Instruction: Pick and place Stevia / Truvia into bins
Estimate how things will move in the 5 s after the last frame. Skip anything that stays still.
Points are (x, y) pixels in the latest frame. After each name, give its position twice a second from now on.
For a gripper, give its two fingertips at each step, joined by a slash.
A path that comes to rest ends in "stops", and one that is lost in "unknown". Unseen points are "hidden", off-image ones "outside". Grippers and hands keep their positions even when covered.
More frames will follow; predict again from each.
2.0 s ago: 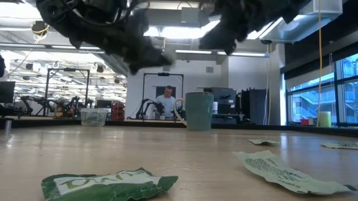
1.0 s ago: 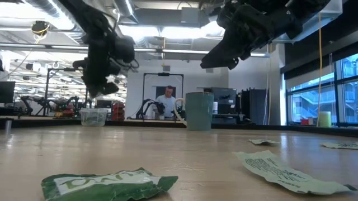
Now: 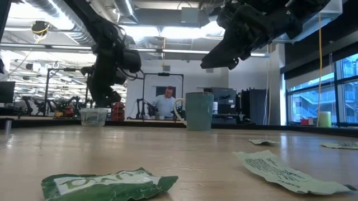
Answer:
pale green Stevia packet: (263, 142) (263, 142) (263, 142) (263, 142) (257, 141) (232, 118) (204, 90) (173, 56) (167, 50) stops
robot's left gripper: (95, 101)/(97, 104) (115, 87)/(118, 89) (141, 54)/(141, 50) (137, 44)/(136, 39) (137, 45)/(136, 40) (137, 46)/(136, 41) (137, 52)/(138, 46) (139, 47)/(140, 37) (157, 50)/(160, 39) (165, 56)/(168, 48) (166, 52)/(166, 52)
robot's right gripper: (203, 62)/(202, 66) (229, 85)/(226, 89) (251, 93)/(246, 96) (265, 128)/(262, 128) (268, 151)/(264, 150) (259, 143)/(259, 143) (193, 70)/(193, 70) (173, 49)/(173, 49) stops

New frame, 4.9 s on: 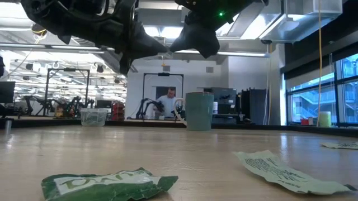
pale green Stevia packet: (168, 50) (146, 64) (108, 82) (91, 98) (92, 108) (93, 117) stops
pale green Stevia packet: (341, 146) (341, 146) (341, 146) (341, 146) (341, 146) (341, 146) (341, 146) (341, 146) (342, 146) (307, 124) (247, 86)
robot's left gripper: (166, 52)/(166, 51) (149, 68)/(149, 68) (104, 75)/(104, 75) (93, 96)/(93, 96) (91, 109)/(91, 109) (93, 102)/(95, 105) (123, 85)/(127, 85) (142, 50)/(142, 45) stops
robot's right gripper: (172, 49)/(173, 48) (187, 66)/(188, 61) (195, 82)/(197, 78) (193, 81)/(196, 77) (193, 81)/(196, 77) (194, 81)/(196, 77) (229, 82)/(227, 81) (324, 112)/(319, 113) (343, 144)/(334, 144) (339, 149)/(338, 149) (258, 102)/(258, 102)

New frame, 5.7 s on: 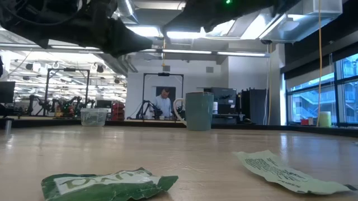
pale green Stevia packet: (164, 35) (161, 33) (159, 32) (159, 31) (153, 36) (140, 49) (127, 62) (114, 76) (103, 92) (91, 108) (88, 116)
robot's left gripper: (152, 46)/(152, 44) (156, 46)/(159, 45) (158, 35)/(161, 33) (157, 37)/(159, 36) (158, 36)/(158, 36) (158, 37)/(158, 37) (135, 57)/(135, 57) (99, 79)/(99, 79) (89, 97)/(89, 97) (86, 109)/(86, 109) (88, 107)/(89, 109)
robot's right gripper: (165, 28)/(165, 28) (160, 25)/(160, 25) (160, 23)/(160, 23) (159, 21)/(159, 21) (159, 23)/(159, 23) (170, 32)/(174, 31) (191, 83)/(194, 80) (195, 93)/(197, 90) (193, 95)/(195, 93) stops

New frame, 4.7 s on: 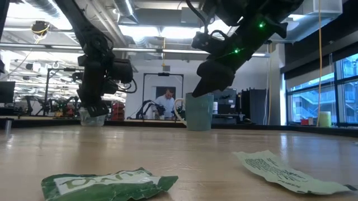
pale green Stevia packet: (357, 143) (357, 143) (357, 143) (357, 143) (357, 143) (357, 144) (312, 113) (222, 46) hidden hidden hidden
robot's left gripper: (87, 109)/(87, 109) (92, 103)/(94, 106) (116, 90)/(119, 90) (147, 64)/(147, 60) (144, 55)/(143, 50) (146, 57)/(145, 54) (146, 57)/(145, 54) (135, 26)/(130, 27) (139, 15)/(135, 14) (148, 7)/(144, 5) (172, 3)/(169, 1)
robot's right gripper: (194, 96)/(195, 93) (194, 96)/(195, 93) (230, 86)/(229, 87) (329, 99)/(327, 100) outside outside (311, 122)/(311, 122) (205, 54)/(205, 55) outside outside outside

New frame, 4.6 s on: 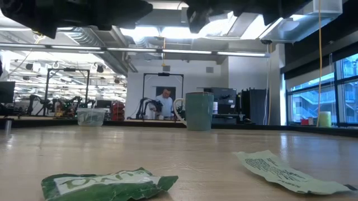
pale green Stevia packet: hidden hidden hidden hidden (170, 1) (171, 1) (177, 46) (171, 59) (149, 73) (109, 87) (90, 98)
robot's left gripper: (151, 8)/(147, 6) (172, 6)/(169, 4) (167, 1)/outside outside outside outside (167, 36)/(167, 36) (163, 53)/(163, 53) (152, 71)/(152, 71) (105, 82)/(105, 82) (90, 91)/(90, 92)
robot's right gripper: outside outside outside outside outside outside (209, 47)/(207, 53) (204, 41)/(203, 47) stops

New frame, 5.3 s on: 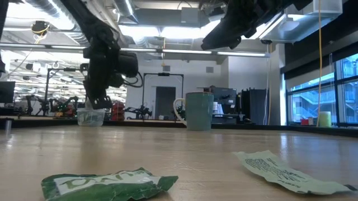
pale green Stevia packet: (288, 175) (288, 175) (288, 175) (288, 175) (288, 175) (288, 175) (287, 174) (282, 172) (275, 170) (254, 154) (213, 123)
robot's left gripper: (92, 100)/(92, 100) (94, 100)/(95, 103) (107, 84)/(110, 86) (139, 63)/(139, 59) (133, 49)/(131, 44) (133, 50)/(131, 45) (133, 50)/(131, 45) (132, 51)/(130, 46) (132, 52)/(130, 46) (132, 53)/(130, 47) (133, 55)/(132, 50)
robot's right gripper: (205, 43)/(203, 47) (206, 44)/(204, 49) (212, 52)/(210, 56) (219, 58)/(217, 62) (250, 63)/(238, 72) (278, 85)/(257, 97) (279, 128)/(253, 136) (278, 151)/(250, 154) (271, 162)/(246, 160) (267, 185)/(265, 184) (210, 115)/(209, 115)

